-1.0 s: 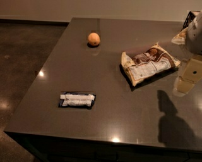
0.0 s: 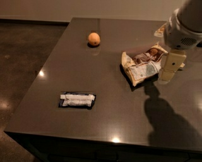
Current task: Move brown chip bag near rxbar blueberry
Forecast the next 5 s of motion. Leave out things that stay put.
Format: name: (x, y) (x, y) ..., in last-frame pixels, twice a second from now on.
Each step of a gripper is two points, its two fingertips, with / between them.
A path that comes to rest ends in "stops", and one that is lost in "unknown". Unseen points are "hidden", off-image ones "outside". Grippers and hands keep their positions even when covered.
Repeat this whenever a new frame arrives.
brown chip bag: (149, 65) (149, 65) (149, 65) (149, 65) (149, 64) (147, 65) (139, 69) (131, 74) (121, 79) (115, 84) (112, 91)
robot gripper: (163, 82)/(155, 35) (159, 83)/(147, 40) (155, 84)/(138, 45) (151, 84)/(131, 51) (145, 79)/(132, 59) (138, 75)/(131, 63) (129, 73)/(123, 64) (120, 71)/(115, 64) (110, 76)/(105, 69) (107, 82)/(99, 71) (109, 89)/(96, 68)

